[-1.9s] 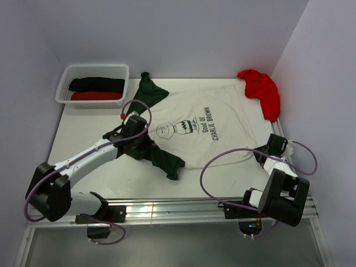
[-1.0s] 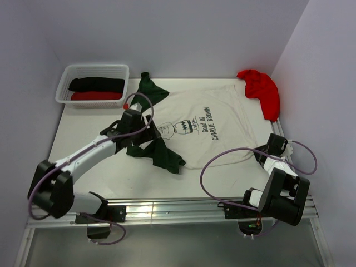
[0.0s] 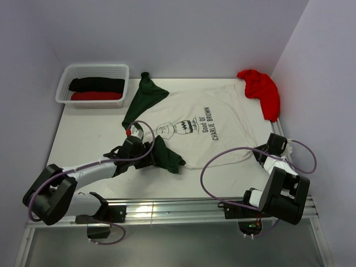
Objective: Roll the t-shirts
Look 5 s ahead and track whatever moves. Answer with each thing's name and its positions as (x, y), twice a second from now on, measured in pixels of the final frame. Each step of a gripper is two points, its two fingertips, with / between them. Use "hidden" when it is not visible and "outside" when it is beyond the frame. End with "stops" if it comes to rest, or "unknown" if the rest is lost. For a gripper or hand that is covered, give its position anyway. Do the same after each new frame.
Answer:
robot's left gripper: (149, 163)/(158, 161) (157, 162)/(157, 162) (155, 170)/(155, 170) (155, 181)/(156, 181) (147, 184)/(157, 181) (146, 191)/(155, 188) (152, 188)/(158, 187) (157, 188)/(162, 188) (162, 193)/(162, 193) (168, 190)/(168, 190) (156, 208)/(164, 206)

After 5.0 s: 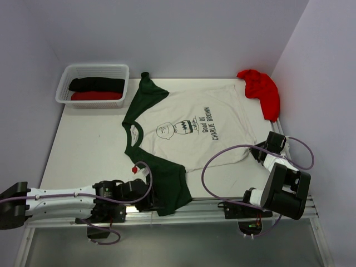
robot's left gripper: (157, 208)/(164, 206) (159, 209)/(164, 209) (167, 209)/(167, 209) (165, 208)/(165, 208) (163, 195)/(163, 195) (167, 183)/(167, 183) (165, 166)/(165, 166) (160, 155)/(160, 155) (158, 155)/(158, 155) (157, 164)/(157, 164) (152, 162)/(152, 162)
robot's right gripper: (251, 150)/(251, 150) (251, 150)/(251, 150) (251, 150)/(251, 150) (251, 149)/(251, 149) (251, 151)/(251, 151) (251, 152)/(251, 152) (254, 145)/(254, 145) (253, 143)/(253, 143) (252, 151)/(252, 151) (259, 156)/(261, 161) (257, 147)/(262, 159)

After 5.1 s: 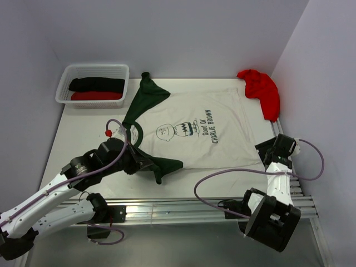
white and green printed t-shirt: (192, 129) (192, 129) (192, 129) (192, 129) (192, 128) (192, 127) (192, 125) (191, 123) stops
robot's left gripper: (152, 162)/(152, 162) (150, 163)/(150, 163) (151, 162)/(151, 162) (150, 162)/(150, 162) (151, 162)/(151, 162) (151, 155)/(151, 155) (149, 142)/(149, 142) (149, 135)/(149, 135) (146, 129)/(146, 129) (148, 124)/(148, 124) (147, 122)/(147, 122)
robot's right gripper: (257, 147)/(262, 157) (259, 151)/(264, 161) (259, 154)/(263, 164) (260, 162)/(260, 162) (263, 158)/(263, 158) (264, 151)/(264, 151) (259, 142)/(259, 142) (260, 137)/(260, 137) (259, 132)/(259, 132) (255, 130)/(255, 130) (255, 125)/(255, 125)

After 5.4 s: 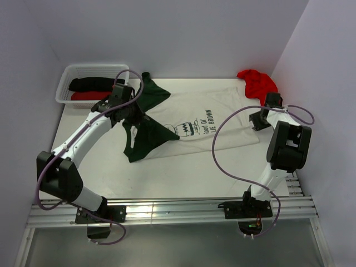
robot's left gripper: (148, 119)/(148, 119) (150, 118)/(150, 118) (151, 115)/(151, 115) (145, 113)/(153, 108) (133, 124)/(141, 119) (131, 152)/(138, 146) (132, 161)/(139, 154) (134, 159)/(139, 154) (137, 157)/(137, 157) (136, 158)/(136, 158) (133, 156)/(133, 156)
robot's right gripper: (251, 122)/(254, 128) (252, 117)/(257, 126) (240, 131)/(245, 138) (216, 127)/(222, 131) (173, 126)/(180, 124) (159, 137)/(166, 133) (152, 142)/(159, 138) (155, 139)/(155, 139) (166, 123)/(166, 123) (173, 100)/(178, 99) (197, 113)/(203, 114)

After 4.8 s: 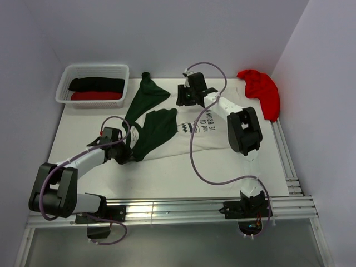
white and green printed t-shirt: (190, 120) (190, 121) (188, 122) (187, 124) (187, 127) (186, 136) (188, 138) (188, 139) stops
robot's left gripper: (135, 158)/(135, 158) (132, 156)/(132, 156) (128, 154)/(128, 154) (128, 154)/(128, 154) (127, 128)/(127, 128) (129, 170)/(129, 170) (128, 165)/(128, 165) (124, 174)/(134, 164) (122, 152)/(132, 143) (132, 115)/(142, 109) (137, 107)/(147, 101)
robot's right gripper: (177, 104)/(184, 103) (226, 121)/(232, 124) (245, 142)/(250, 148) (247, 148)/(248, 149) (251, 131)/(251, 131) (254, 160)/(254, 160) (260, 161)/(260, 161) (262, 156)/(266, 169) (261, 134)/(266, 143) (243, 105)/(248, 111) (235, 96)/(240, 101)

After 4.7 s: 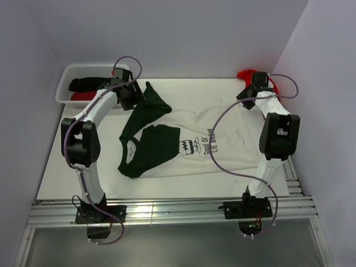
robot's left gripper: (135, 108)/(145, 102) (138, 105)/(149, 100) (139, 103)/(150, 97) (141, 105)/(152, 99) (145, 107)/(155, 102) (147, 105)/(151, 102) (159, 93)/(159, 93) (164, 84)/(173, 75) (144, 83)/(158, 75) (151, 96)/(164, 88) (156, 102)/(167, 94)
robot's right gripper: (239, 100)/(244, 106) (234, 98)/(239, 104) (235, 103)/(237, 105) (234, 105)/(234, 105) stops

